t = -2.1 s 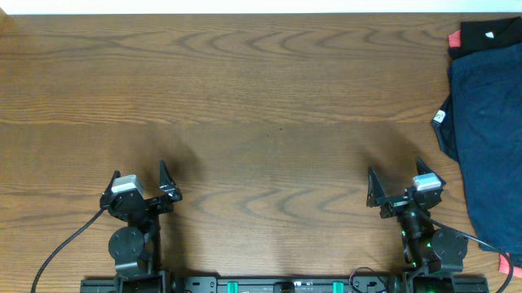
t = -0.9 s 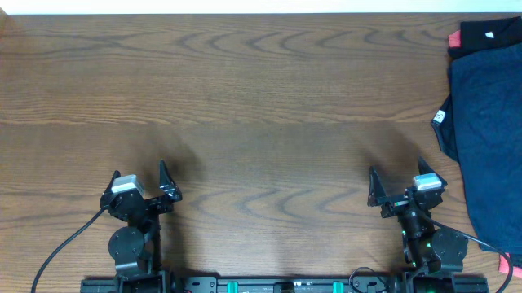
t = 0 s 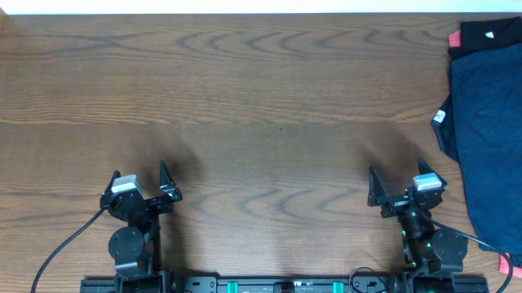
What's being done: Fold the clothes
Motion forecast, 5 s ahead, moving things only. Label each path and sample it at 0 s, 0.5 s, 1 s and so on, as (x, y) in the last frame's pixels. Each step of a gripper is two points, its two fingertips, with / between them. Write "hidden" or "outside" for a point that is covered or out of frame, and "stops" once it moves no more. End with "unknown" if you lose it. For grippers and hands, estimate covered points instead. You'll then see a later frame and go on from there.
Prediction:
robot's right gripper: (372, 167)/(417, 159) (372, 167)/(417, 159) (350, 182)/(382, 165) (348, 186)/(373, 166) (354, 185)/(380, 160) (375, 113)/(414, 105) (398, 51)/(441, 57) (425, 55)/(469, 51) (436, 83)/(469, 73) (465, 87)/(481, 83) (473, 86)/(474, 86)

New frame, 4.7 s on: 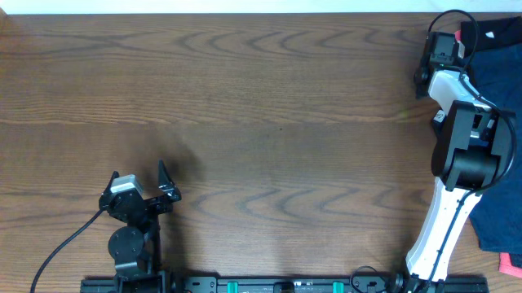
dark blue shorts: (492, 145) (492, 145) (491, 143) (483, 138) (455, 134) (449, 137) (373, 138) (319, 141) (310, 142) stops
robot's right gripper: (467, 86)/(479, 84) (474, 86)/(474, 86) (488, 68)/(488, 68) (462, 64)/(462, 64) (391, 53)/(391, 53) (415, 60)/(415, 60) (289, 61)/(289, 61) (196, 118)/(211, 112) (259, 98)/(290, 91) (276, 175)/(307, 167) (280, 215)/(308, 211)

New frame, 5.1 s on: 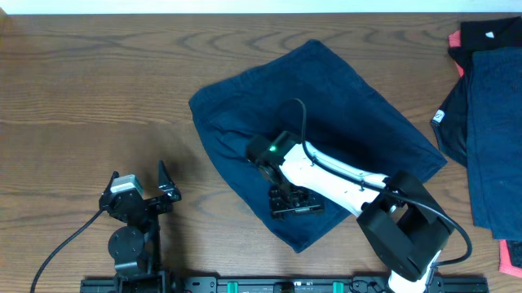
dark blue shorts: (310, 142) (310, 142) (320, 132) (333, 115) (336, 119) (337, 120) (334, 120) (323, 130) (311, 143) (307, 154) (307, 154)
robot's right gripper: (285, 219)/(313, 216) (303, 219)/(331, 220) (317, 198)/(345, 207) (363, 155)/(399, 172) (266, 99)/(304, 100) (226, 129)/(257, 120) (214, 146)/(245, 132) (226, 150)/(228, 150) (213, 189)/(213, 189) (214, 154)/(246, 144) (253, 59)/(273, 59)

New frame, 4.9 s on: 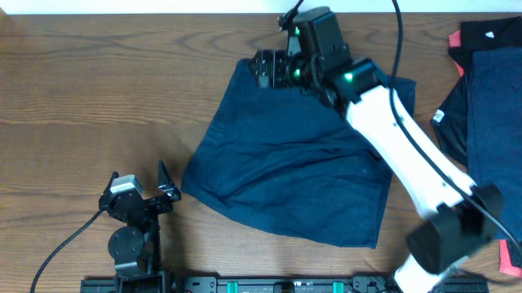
dark blue shorts: (307, 154) (307, 154) (307, 154) (303, 154) (294, 155) (287, 158) stops
robot's left gripper: (118, 174)/(159, 161) (118, 174)/(159, 161) (118, 174)/(159, 161) (118, 174)/(159, 161) (118, 174)/(159, 161) (118, 174)/(159, 161) (118, 174)/(159, 161) (118, 174)/(159, 161) (118, 174)/(159, 161) (152, 167)/(184, 162) (153, 172)/(192, 171)
robot's right gripper: (251, 62)/(281, 61) (264, 76)/(264, 76) (286, 75)/(286, 75) (285, 80)/(285, 80) (249, 91)/(249, 91) (236, 68)/(259, 67) (284, 36)/(330, 39) (322, 77)/(379, 74) (367, 169)/(421, 179) (357, 174)/(406, 186) (345, 171)/(390, 183)

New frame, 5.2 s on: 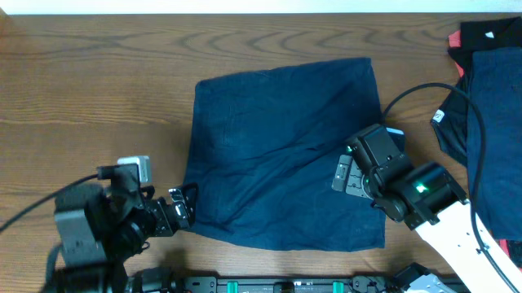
robot's left gripper: (155, 190)/(195, 185) (157, 215)/(196, 202) (152, 219)/(190, 198) (163, 231)/(199, 209) (170, 232)/(204, 211) (174, 234)/(207, 213) (174, 225)/(206, 204) stops
robot's right gripper: (340, 170)/(385, 181) (361, 160)/(402, 180) (369, 157)/(409, 180) (369, 158)/(409, 180) (367, 161)/(408, 182) (367, 166)/(408, 188) (376, 172)/(415, 196) (371, 208)/(409, 233) (362, 225)/(397, 251) (363, 235)/(388, 256) (362, 241)/(379, 255)

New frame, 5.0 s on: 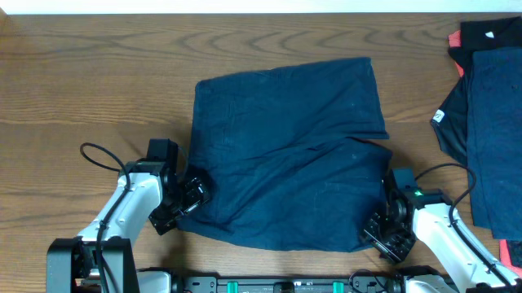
dark blue shorts: (287, 158) (287, 158) (285, 159) (283, 160) (278, 165) (277, 143) (274, 125) (270, 122) (264, 133) stops
robot's left gripper: (175, 224)/(205, 202) (178, 223)/(202, 205) (193, 229)/(194, 229) (188, 225)/(189, 225) (192, 238)/(193, 238) (193, 183)/(193, 182) (184, 145)/(184, 145) (162, 152)/(190, 136) (173, 214)/(206, 194) (197, 238)/(229, 220) (196, 236)/(230, 220)
robot's right gripper: (362, 241)/(379, 255) (369, 247)/(373, 251) (378, 231)/(378, 231) (388, 228)/(388, 228) (401, 210)/(401, 210) (385, 147)/(385, 147) (360, 106)/(360, 106) (360, 98)/(360, 98) (360, 104)/(360, 104) (361, 105)/(361, 105) (362, 109)/(362, 109)

